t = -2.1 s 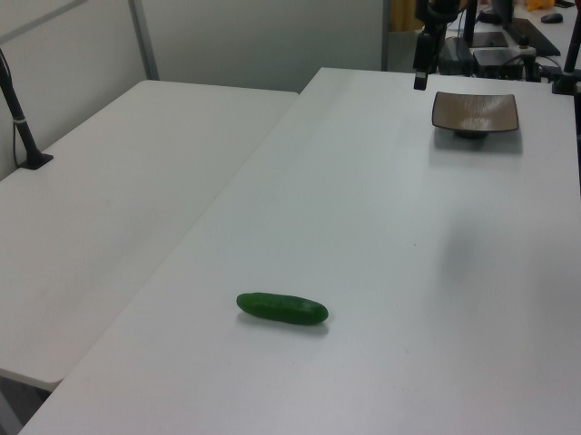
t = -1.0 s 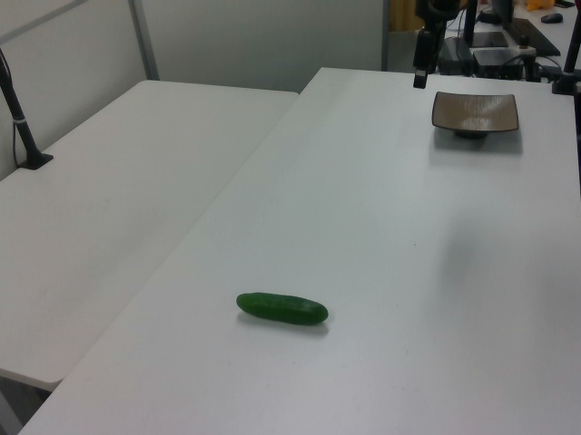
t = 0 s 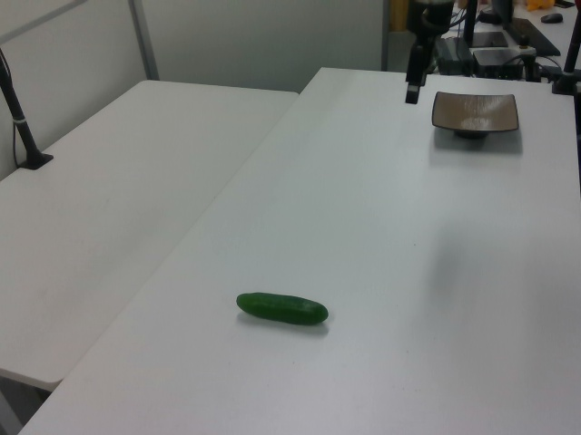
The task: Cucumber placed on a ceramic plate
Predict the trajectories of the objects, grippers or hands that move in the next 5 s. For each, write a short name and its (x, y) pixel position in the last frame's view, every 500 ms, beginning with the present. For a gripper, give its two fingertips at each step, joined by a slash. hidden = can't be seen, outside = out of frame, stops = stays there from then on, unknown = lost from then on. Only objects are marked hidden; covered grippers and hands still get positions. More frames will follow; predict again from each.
green cucumber: (282, 308) (282, 308) (282, 308) (282, 308) (282, 308) (282, 308) (282, 308) (282, 308) (282, 309) (280, 303) (289, 248)
gripper: (417, 87)/(410, 104) (381, 96)/(371, 112) (338, 144)/(322, 161) (300, 196)/(280, 214) (285, 238)/(267, 261) (285, 275)/(268, 301) (287, 282)/(272, 311) (288, 290)/(274, 317) (284, 306)/(277, 320) (281, 301)/(275, 314) (279, 253)/(271, 265)

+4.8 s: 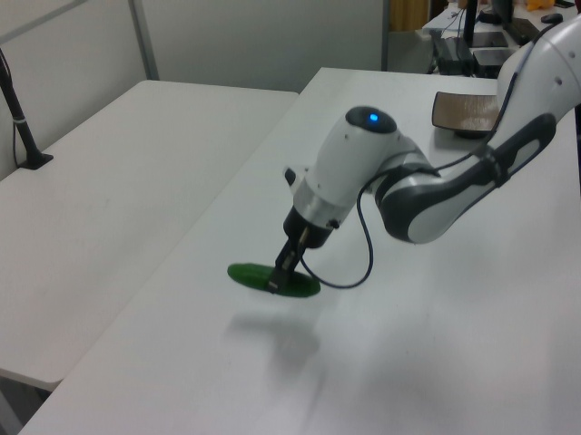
green cucumber: (274, 280) (306, 212) (347, 151) (402, 101) (450, 65) (482, 67) (490, 84) (484, 102) (480, 116) stops
gripper: (276, 281)/(269, 293) (299, 210)/(290, 221) (344, 155)/(336, 165) (406, 101)/(404, 109) (447, 66)/(446, 73) (481, 64)/(480, 70) (491, 85)/(490, 92) (484, 100)/(482, 108) (485, 95)/(482, 109) (485, 52)/(485, 64) (493, 13)/(494, 23)

